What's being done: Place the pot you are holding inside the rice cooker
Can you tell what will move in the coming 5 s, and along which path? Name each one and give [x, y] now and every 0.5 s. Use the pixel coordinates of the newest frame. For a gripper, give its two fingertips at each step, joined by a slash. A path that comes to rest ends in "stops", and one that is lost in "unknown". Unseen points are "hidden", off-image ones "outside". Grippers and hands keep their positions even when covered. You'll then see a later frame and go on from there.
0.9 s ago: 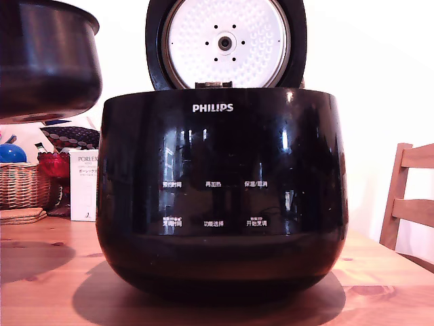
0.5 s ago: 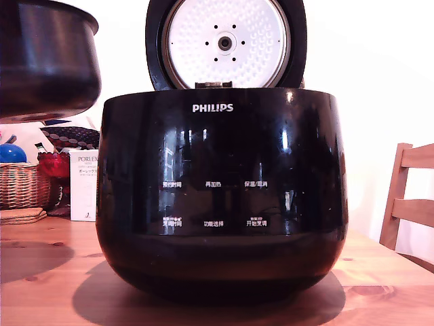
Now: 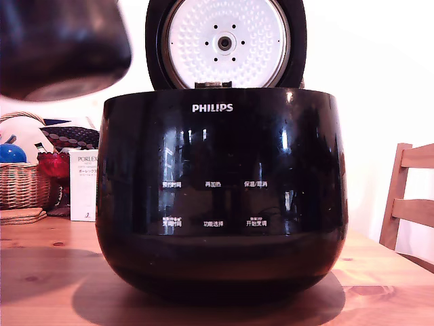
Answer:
dark metal inner pot: [58, 38] [96, 26] [152, 25] [191, 32] [211, 42] [215, 69] [219, 96] [220, 105] [221, 109] [222, 113] [222, 124]
black robot gripper: outside outside outside outside outside outside [195, 92]/[203, 83] [195, 94]/[203, 85] [195, 97]/[204, 88] [195, 99]/[205, 90] [198, 76]/[206, 65]

